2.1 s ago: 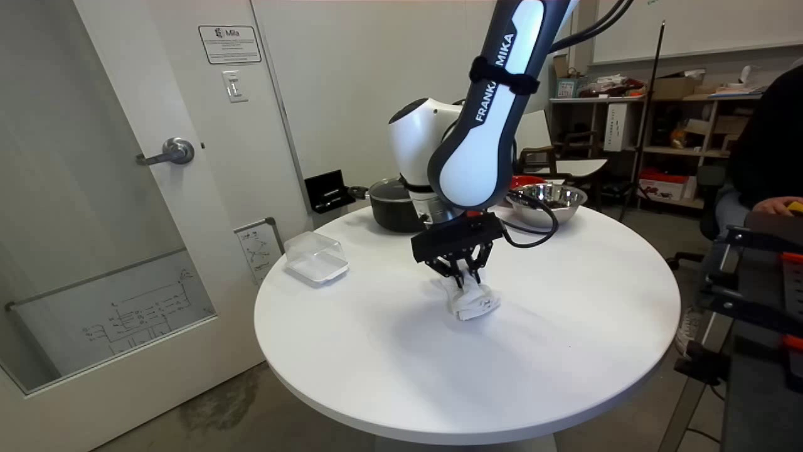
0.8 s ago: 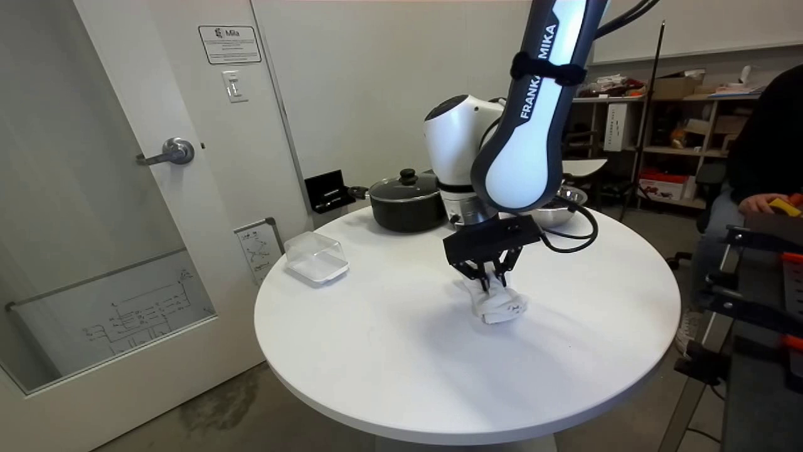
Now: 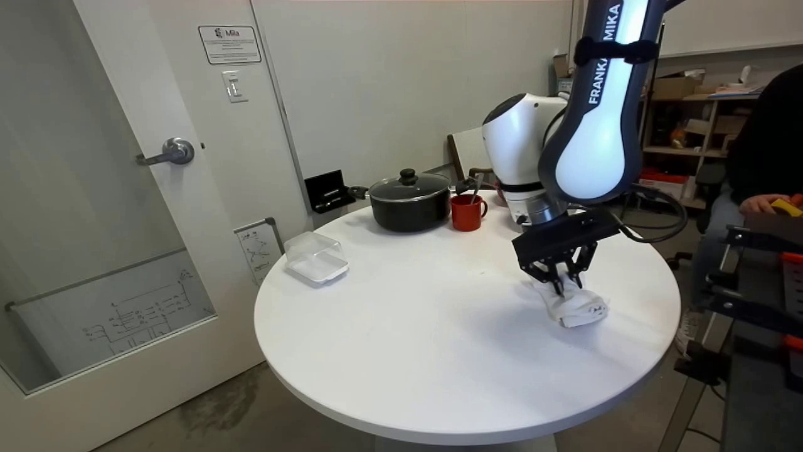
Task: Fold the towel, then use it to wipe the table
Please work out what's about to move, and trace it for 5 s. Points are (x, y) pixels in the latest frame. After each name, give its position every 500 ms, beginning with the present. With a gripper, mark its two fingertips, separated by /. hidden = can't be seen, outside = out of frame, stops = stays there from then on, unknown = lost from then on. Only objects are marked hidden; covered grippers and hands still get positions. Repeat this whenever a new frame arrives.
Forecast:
white towel: (573, 303) (577, 302) (551, 303) (498, 311) (456, 303) (425, 294) (448, 283) (502, 280) (565, 286) (584, 283) (555, 280)
gripper: (572, 290)/(561, 293) (584, 291)/(572, 293) (555, 293)/(543, 293) (503, 300)/(492, 300) (461, 293)/(450, 293) (426, 281)/(416, 280) (448, 271)/(439, 271) (507, 265)/(497, 266) (571, 267)/(561, 271) (592, 269)/(582, 271) (571, 264)/(560, 264)

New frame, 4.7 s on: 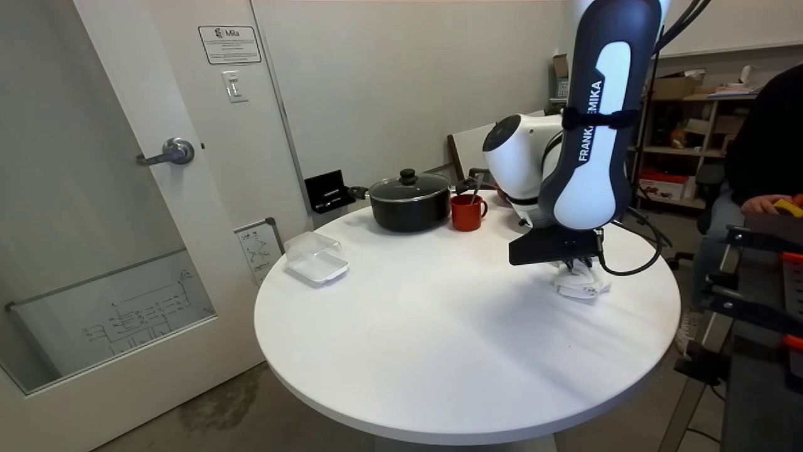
white towel: (580, 280) (533, 280) (486, 282) (451, 300) (468, 315) (512, 323) (560, 324) (598, 325) (572, 320) (518, 313) (491, 306)
gripper: (586, 266)/(575, 267) (557, 264)/(547, 263) (491, 269)/(482, 266) (455, 285)/(445, 283) (468, 303)/(457, 303) (513, 315)/(501, 318) (574, 313)/(563, 319) (590, 310)/(580, 317) (568, 306)/(557, 311) (515, 299)/(504, 302) (484, 292)/(473, 293)

